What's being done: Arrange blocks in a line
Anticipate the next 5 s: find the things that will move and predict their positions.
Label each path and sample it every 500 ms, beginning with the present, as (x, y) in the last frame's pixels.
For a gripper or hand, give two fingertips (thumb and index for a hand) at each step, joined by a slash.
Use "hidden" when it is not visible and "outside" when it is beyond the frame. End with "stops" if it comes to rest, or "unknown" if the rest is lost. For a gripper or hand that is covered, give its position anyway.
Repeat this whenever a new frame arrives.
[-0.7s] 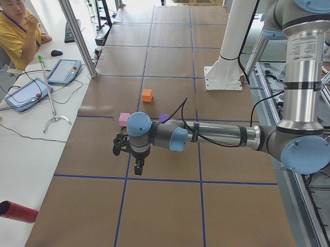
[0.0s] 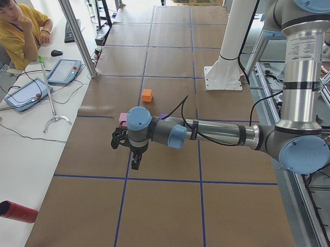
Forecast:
orange block: (147, 95) (147, 95) (147, 95) (147, 95) (147, 95) (147, 96) (147, 96) (146, 97) (142, 99) (139, 106) (137, 113)
black robot gripper: (135, 169)/(136, 165) (120, 124)/(121, 120) (120, 102)/(121, 99) (131, 99)/(132, 95) (142, 99)/(143, 95) (145, 100)/(146, 95) (145, 101)/(146, 95) (145, 101)/(146, 95) (141, 102)/(142, 96) (138, 110)/(139, 104) (137, 117)/(137, 111)
human hand on the left: (17, 23)/(15, 18) (24, 20)/(25, 14) (29, 18)/(30, 11) (30, 18)/(32, 10) (31, 19)/(33, 12) (31, 19)/(33, 12) (31, 18)/(33, 12) (31, 18)/(33, 12) (30, 18)/(31, 12) (29, 18)/(30, 11) (27, 17)/(25, 12)

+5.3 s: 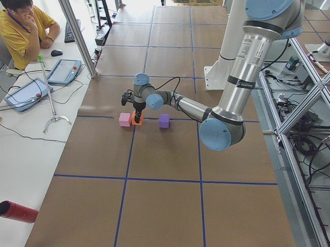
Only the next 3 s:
black robot gripper: (137, 122)/(138, 116) (137, 122)/(138, 116) (138, 123)/(138, 117) (134, 130)/(135, 124) (126, 144)/(127, 139) (118, 159)/(119, 154) (126, 173)/(128, 169)
human hand on the left: (25, 18)/(19, 14) (25, 17)/(21, 12) (24, 16)/(23, 10) (24, 15)/(25, 9) (24, 14)/(26, 7) (24, 13)/(28, 6) (30, 18)/(34, 11)

